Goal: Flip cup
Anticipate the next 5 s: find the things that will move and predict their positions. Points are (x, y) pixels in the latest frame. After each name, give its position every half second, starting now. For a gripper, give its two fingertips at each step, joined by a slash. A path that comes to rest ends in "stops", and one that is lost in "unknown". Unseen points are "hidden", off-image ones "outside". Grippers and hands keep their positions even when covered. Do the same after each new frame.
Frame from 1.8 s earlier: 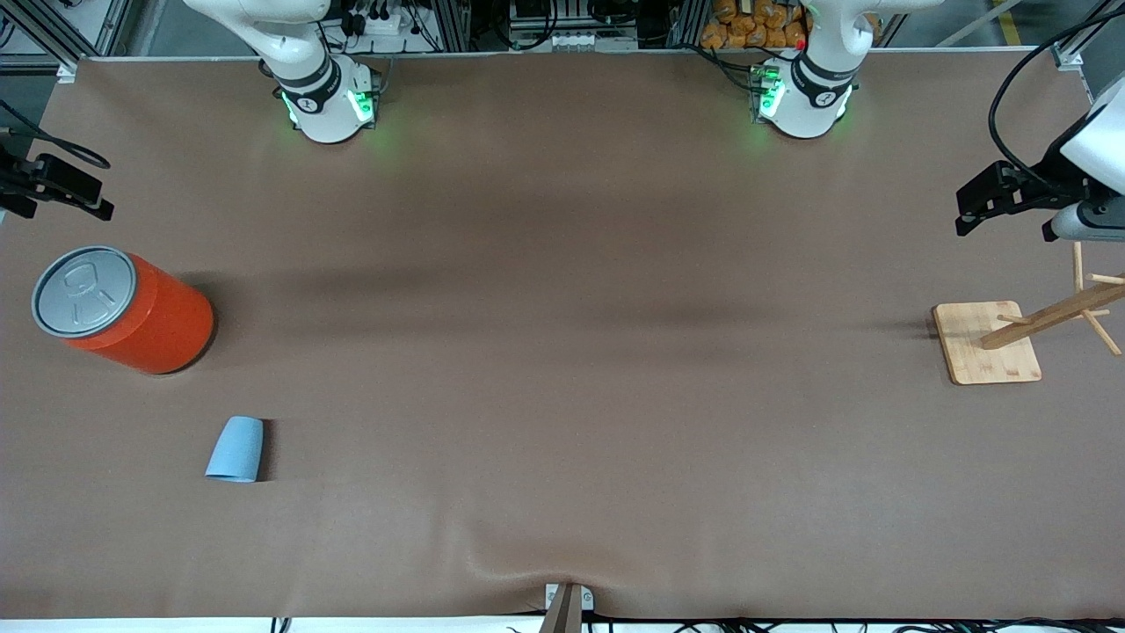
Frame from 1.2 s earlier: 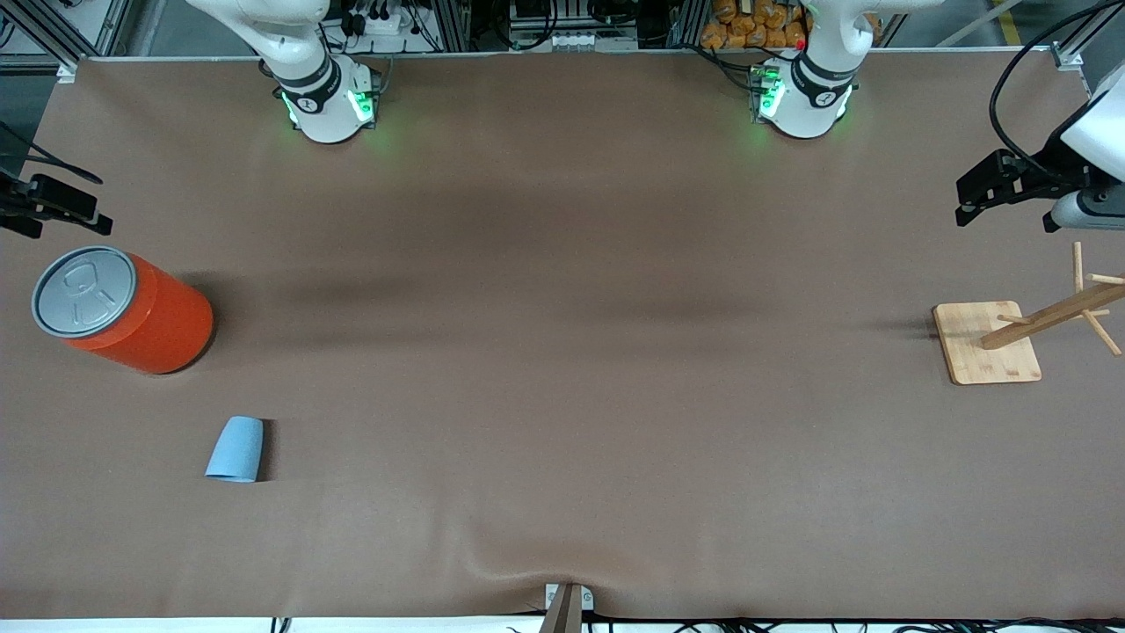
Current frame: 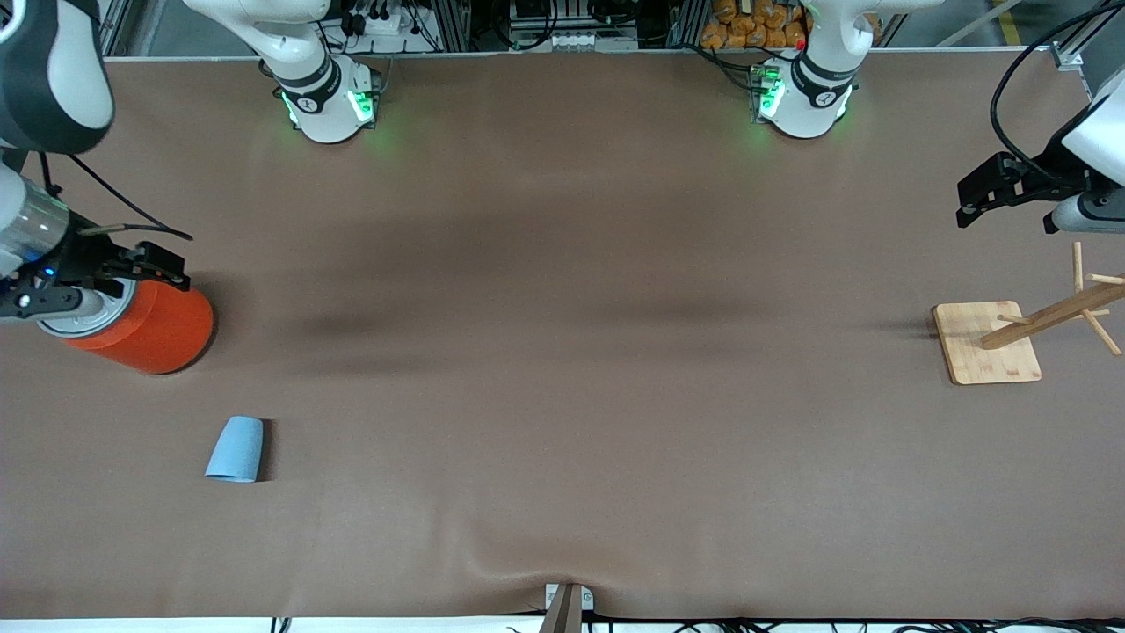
light blue cup: (237, 450) (237, 450) (237, 450) (239, 455) (241, 461) (297, 454) (389, 434) (448, 402) (508, 371) (553, 348) (551, 354)
robot's left gripper: (961, 223)/(1041, 227) (961, 223)/(1041, 227) (960, 223)/(1039, 228) (959, 223)/(1039, 228) (959, 223)/(1039, 228) (959, 223)/(1039, 228) (959, 223)/(1039, 228) (959, 223)/(1039, 228) (959, 223)/(1039, 228) (959, 223)/(1039, 228) (933, 230)/(1010, 238)
robot's right gripper: (124, 292)/(185, 285) (183, 330)/(236, 326) (217, 395)/(265, 392) (221, 443)/(270, 438) (222, 457)/(266, 449) (230, 466)/(271, 451) (365, 444)/(385, 407) (502, 392)/(500, 356) (554, 357)/(544, 319) (526, 345)/(525, 298) (386, 322)/(425, 275)

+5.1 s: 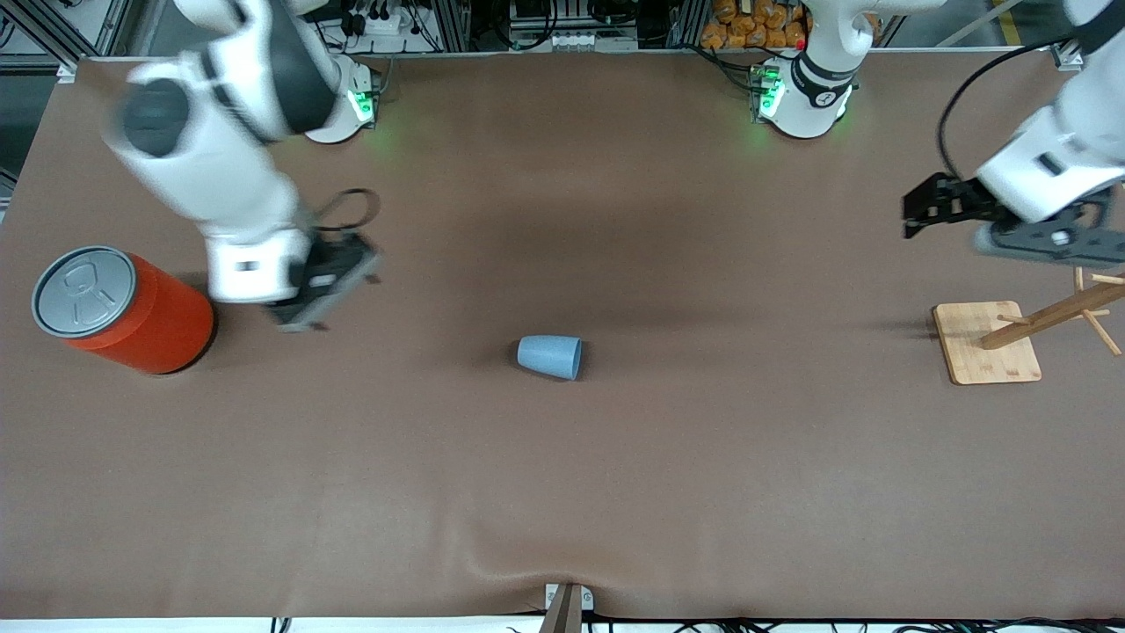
light blue cup: (550, 355) (550, 355) (550, 355) (550, 355) (550, 355) (550, 355) (550, 355) (550, 355) (549, 362) (593, 373) (712, 387)
robot's left gripper: (908, 234)/(983, 243) (804, 273)/(866, 289) (702, 316)/(749, 331) (642, 336)/(675, 349) (607, 340)/(627, 350) (579, 337)/(593, 347) (568, 334)/(581, 343) (556, 336)/(568, 345) (553, 352)/(554, 353) (580, 360)/(581, 361) (708, 373)/(711, 374)
robot's right gripper: (322, 324)/(370, 281) (102, 284)/(171, 256) (40, 217)/(112, 208) (46, 192)/(119, 191) (20, 192)/(93, 194) (23, 200)/(96, 200) (33, 204)/(107, 203) (41, 205)/(115, 203) (37, 205)/(112, 203) (26, 204)/(105, 204) (63, 215)/(142, 210)

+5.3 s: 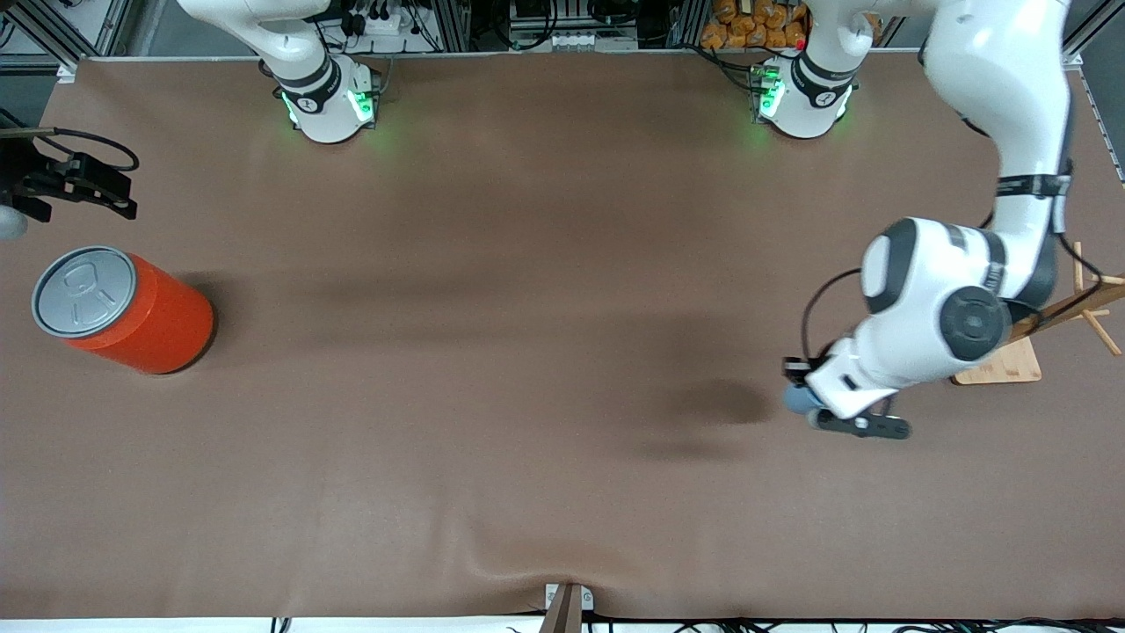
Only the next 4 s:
light blue cup: (810, 397) (860, 387) (848, 374) stops
robot's left gripper: (799, 383)/(802, 383) (851, 377)/(854, 377) (835, 365)/(840, 366) (829, 367)/(865, 371) (881, 336)/(942, 341) (953, 329)/(1026, 330) (982, 253)/(1063, 254) (977, 199)/(1061, 200) (947, 202)/(1028, 206)
robot's right gripper: (52, 214)/(131, 211) (31, 213)/(103, 213) stops

